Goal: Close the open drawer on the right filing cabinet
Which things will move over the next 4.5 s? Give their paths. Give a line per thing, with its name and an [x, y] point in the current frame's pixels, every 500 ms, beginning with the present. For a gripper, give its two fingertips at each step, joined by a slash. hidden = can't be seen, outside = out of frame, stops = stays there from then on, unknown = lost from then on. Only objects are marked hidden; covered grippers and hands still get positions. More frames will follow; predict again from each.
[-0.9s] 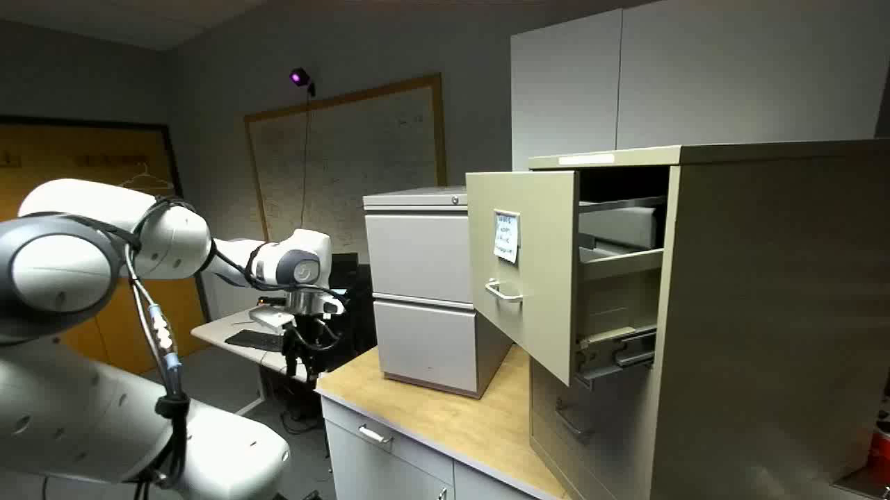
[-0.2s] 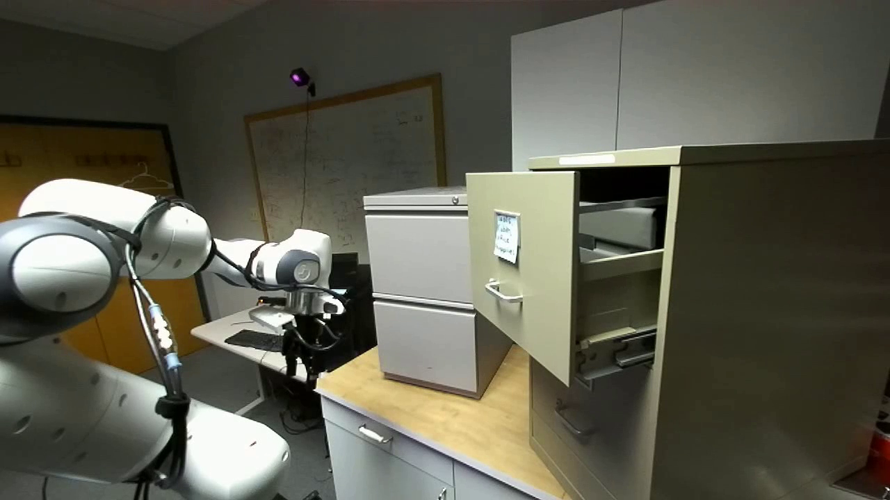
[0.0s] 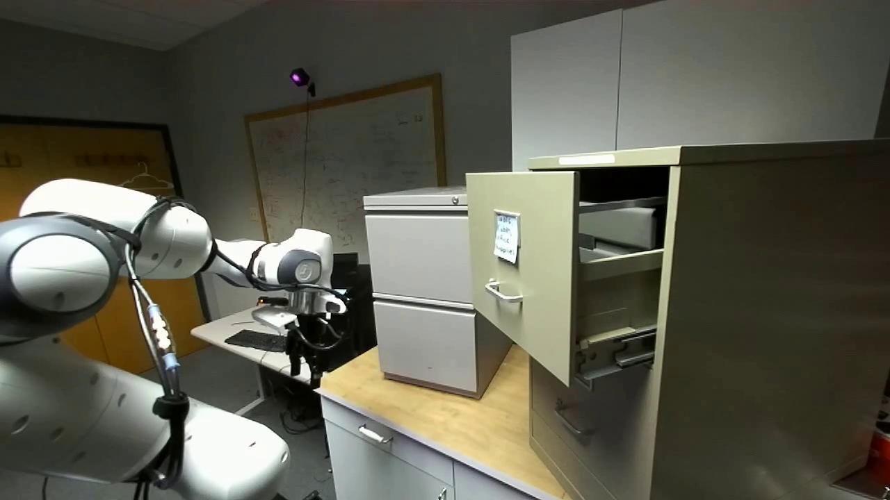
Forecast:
beige filing cabinet drawer with paper label: [563, 269] [563, 269] [563, 269] [563, 269] [563, 269] [563, 269] [564, 269] [569, 268] [583, 263] [593, 261]
gripper: [313, 388]/[294, 376] [346, 369]/[330, 362] [372, 335]/[368, 334] [402, 298]/[402, 298] [437, 281]/[437, 281] [455, 269]/[455, 269] [475, 265]/[475, 265] [482, 264]/[482, 264] [504, 265]/[504, 264] [519, 263]/[519, 263]

